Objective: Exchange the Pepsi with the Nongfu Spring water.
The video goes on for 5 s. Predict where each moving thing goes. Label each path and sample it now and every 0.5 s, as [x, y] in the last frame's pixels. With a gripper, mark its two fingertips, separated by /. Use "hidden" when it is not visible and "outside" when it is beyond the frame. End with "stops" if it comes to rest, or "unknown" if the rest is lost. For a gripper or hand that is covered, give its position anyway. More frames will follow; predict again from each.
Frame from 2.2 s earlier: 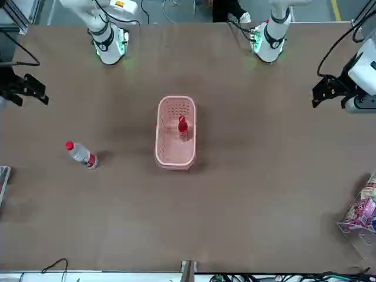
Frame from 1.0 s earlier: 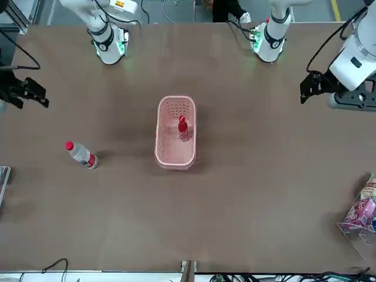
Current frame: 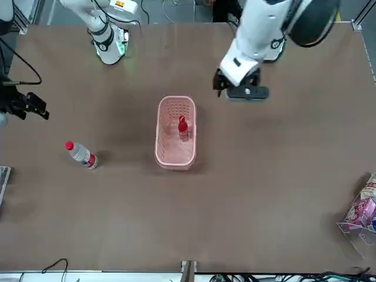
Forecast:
red cola bottle: [183, 129] [183, 129] [183, 129] [183, 129] [183, 129] [183, 129] [183, 129] [183, 129] [183, 119] [199, 114] [240, 121]
clear water bottle with red cap: [83, 156] [83, 156] [83, 156] [83, 156] [83, 156] [83, 156] [83, 156] [83, 156] [83, 156] [85, 155] [95, 150]
left gripper: [48, 119]/[25, 119] [55, 139]/[36, 139] [67, 148]/[51, 147] [75, 147]/[61, 147] [78, 146]/[63, 146] [78, 146]/[64, 146] [77, 146]/[65, 146] [76, 146]/[66, 146] [76, 146]/[66, 146] [78, 145]/[68, 145] [87, 141]/[77, 141]
right gripper: [219, 96]/[242, 96] [186, 103]/[205, 102] [175, 114]/[192, 112] [175, 119]/[190, 118] [175, 120]/[190, 119] [176, 121]/[189, 119] [177, 121]/[188, 119] [179, 120]/[186, 119] [179, 112]/[187, 110] [195, 105]/[203, 105] [240, 113]/[248, 114]

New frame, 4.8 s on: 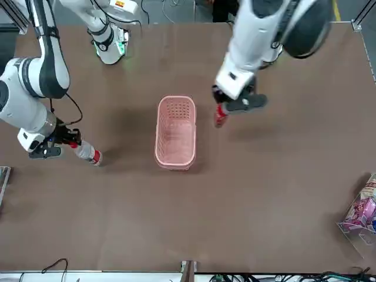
red cola bottle: [222, 113] [269, 133] [298, 146] [294, 148] stops
clear water bottle with red cap: [88, 153] [105, 145] [128, 127] [149, 110] [168, 105] [176, 118] [179, 125] stops
left gripper: [80, 144]/[70, 143] [97, 136]/[88, 136] [124, 114]/[114, 115] [147, 93]/[137, 96] [168, 90]/[158, 93] [178, 105]/[169, 109] [183, 113]/[174, 116] [183, 115]/[173, 118] [185, 115]/[172, 118] [163, 130]/[149, 131] [115, 130]/[98, 131]
right gripper: [219, 104]/[227, 104] [271, 126]/[279, 128] [305, 138]/[312, 140] [300, 141]/[307, 143] [298, 143]/[305, 145] [297, 143]/[305, 146] [300, 142]/[312, 143] [308, 130]/[326, 130] [318, 106]/[344, 106] [321, 91]/[349, 91] [319, 88]/[348, 88]

